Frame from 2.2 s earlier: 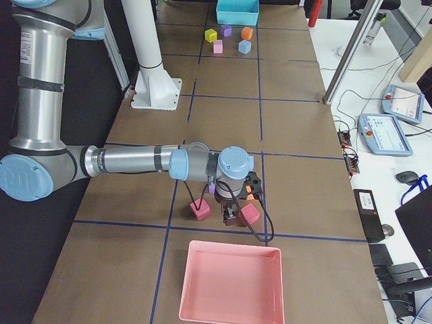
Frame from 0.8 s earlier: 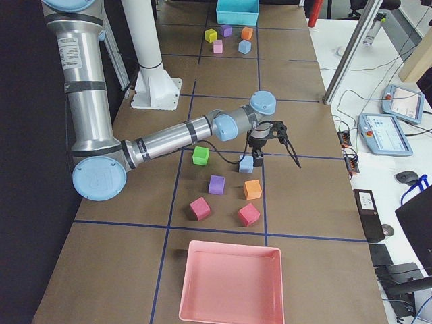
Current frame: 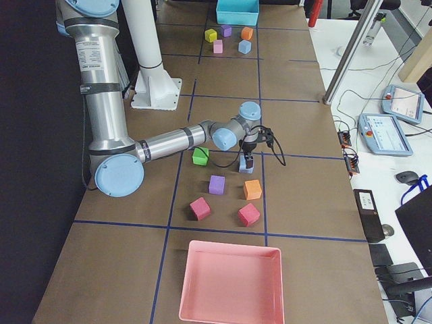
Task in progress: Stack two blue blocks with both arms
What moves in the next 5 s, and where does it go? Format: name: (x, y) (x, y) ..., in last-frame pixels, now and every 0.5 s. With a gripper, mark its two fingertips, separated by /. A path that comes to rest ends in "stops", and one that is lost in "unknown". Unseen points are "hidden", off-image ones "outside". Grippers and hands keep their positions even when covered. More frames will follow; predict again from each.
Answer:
light blue block: (246, 164) (246, 164) (246, 164) (247, 135) (248, 99) (246, 92) stops
robot's right gripper: (246, 151)/(249, 167) (242, 158)/(245, 173) (241, 159)/(244, 173) (248, 139)/(250, 148) (247, 98)/(247, 105) (242, 88)/(241, 94) (242, 86)/(242, 94) (249, 76)/(248, 86) (260, 83)/(261, 95) (261, 126)/(268, 140) (236, 181)/(247, 200)

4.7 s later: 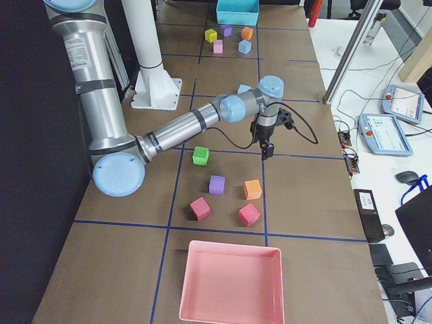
light blue block: (244, 47) (244, 47) (244, 47) (244, 47) (244, 47) (244, 47) (248, 51) (250, 57) (248, 68) (246, 79) (246, 84)
robot's left gripper: outside (255, 1)/(248, 5) (253, 20)/(244, 23) (247, 32)/(239, 36) (247, 40)/(241, 45) (248, 45)/(242, 49) (249, 48)/(245, 51) (253, 55)/(250, 58) (247, 75)/(246, 79) (247, 82)/(245, 87) (247, 83)/(245, 88)
robot's right gripper: (252, 150)/(262, 166) (221, 195)/(231, 216) (214, 199)/(222, 221) stops

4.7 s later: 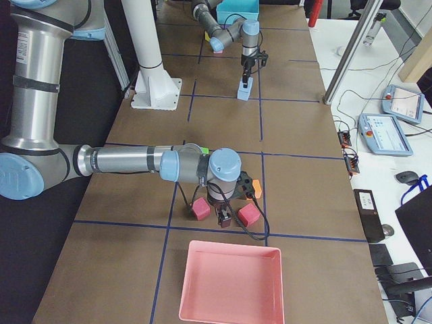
robot's left gripper: (247, 83)/(245, 88) (247, 83)/(245, 88) (248, 79)/(244, 87) (249, 68)/(245, 76) (258, 37)/(251, 44) (257, 1)/(253, 6) outside outside stops

